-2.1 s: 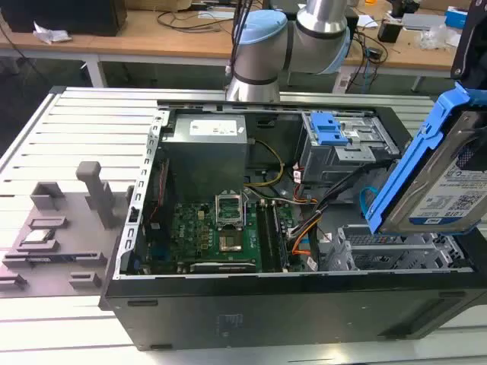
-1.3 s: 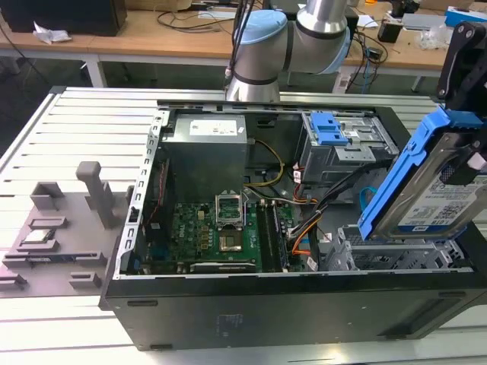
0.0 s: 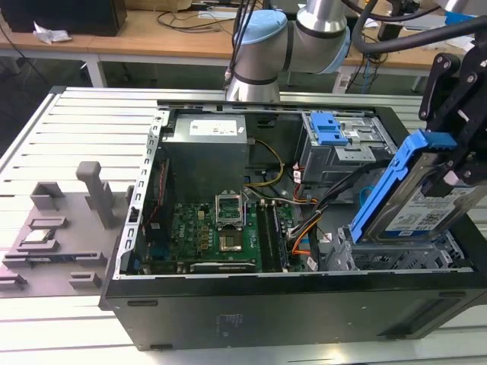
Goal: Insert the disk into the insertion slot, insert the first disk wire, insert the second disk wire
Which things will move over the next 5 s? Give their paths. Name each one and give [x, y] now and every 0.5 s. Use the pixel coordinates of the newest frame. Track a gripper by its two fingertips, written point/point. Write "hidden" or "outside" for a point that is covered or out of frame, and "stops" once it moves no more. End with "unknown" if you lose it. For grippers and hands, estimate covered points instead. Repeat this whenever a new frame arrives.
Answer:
hard disk in blue caddy: [429, 190] [425, 191] [421, 192] [416, 195] [412, 198] [409, 201] [408, 203] [399, 217] [384, 239] [373, 257] [373, 257]
black two-finger gripper: [434, 192]/[430, 184] [430, 192]/[426, 184] [425, 192]/[422, 184] [421, 197]/[417, 188] [417, 201]/[414, 193] [414, 205]/[411, 196] [413, 207]/[409, 198] [413, 207]/[407, 195] [413, 207]/[404, 189] [413, 206]/[402, 185] [412, 201]/[405, 187]

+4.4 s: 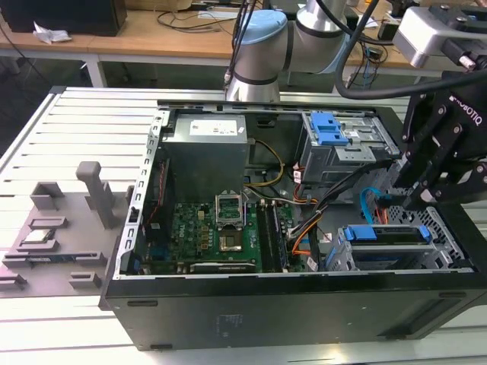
black two-finger gripper: [413, 207]/[402, 184] [412, 202]/[405, 186] [411, 197]/[407, 189] [413, 197]/[410, 191] [415, 199]/[412, 192] [418, 200]/[415, 193] [422, 201]/[419, 194] [420, 193]/[417, 186] [417, 187]/[414, 181] [412, 183]/[409, 177] [409, 187]/[406, 181]

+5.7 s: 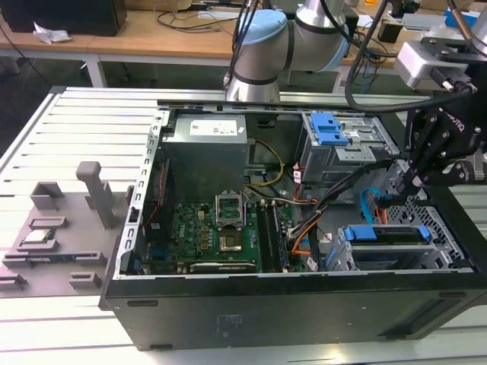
black power connector with red and orange wires: [392, 202] [392, 202] [392, 202] [392, 202] [392, 202] [392, 202] [391, 202] [392, 204] [394, 210] [396, 215] [399, 221]
black two-finger gripper: [405, 192]/[402, 186] [404, 193]/[401, 185] [404, 195]/[399, 184] [403, 198]/[397, 185] [401, 202]/[395, 187] [400, 205]/[394, 190] [398, 203]/[394, 194] [398, 203]/[395, 197] [400, 208]/[398, 203] [402, 214]/[400, 209] [404, 220]/[402, 215]

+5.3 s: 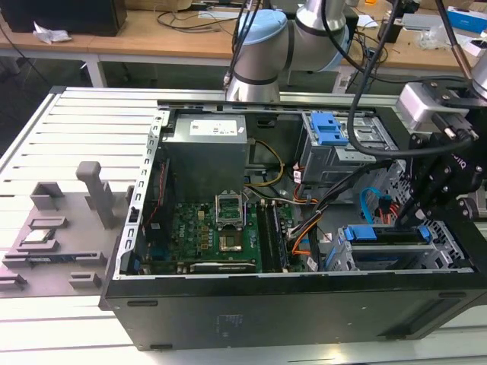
black two-finger gripper: [406, 224]/[403, 218] [406, 225]/[404, 219] [407, 226]/[405, 221] [406, 228]/[404, 222] [406, 229]/[403, 222] [408, 228]/[404, 217] [413, 218]/[408, 206] [420, 202]/[414, 189] [423, 194]/[419, 186] [426, 193]/[420, 182] [428, 196]/[419, 178]

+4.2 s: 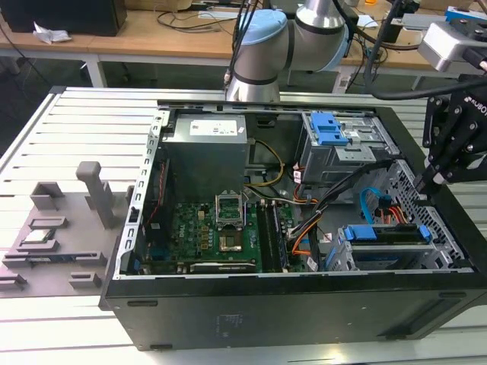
black two-finger gripper: [425, 191]/[421, 184] [427, 194]/[420, 180] [421, 199]/[413, 181] [399, 205]/[392, 188] [384, 209]/[378, 192] [382, 210]/[376, 194] [381, 206]/[378, 198] [380, 205]/[378, 199] [380, 208]/[378, 202] [378, 214]/[376, 208] [377, 219]/[375, 213]

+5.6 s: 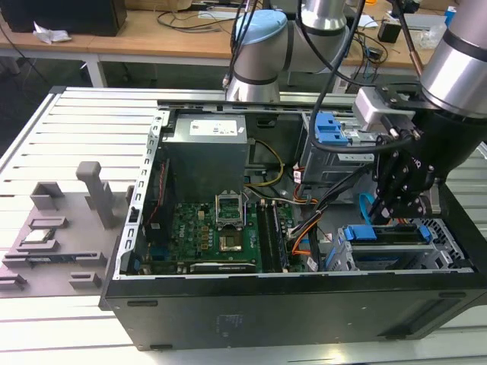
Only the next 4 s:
black two-finger gripper: [377, 222]/[374, 216] [380, 219]/[377, 212] [383, 218]/[381, 212] [387, 225]/[384, 219] [389, 226]/[387, 220] [390, 228]/[387, 222] stops

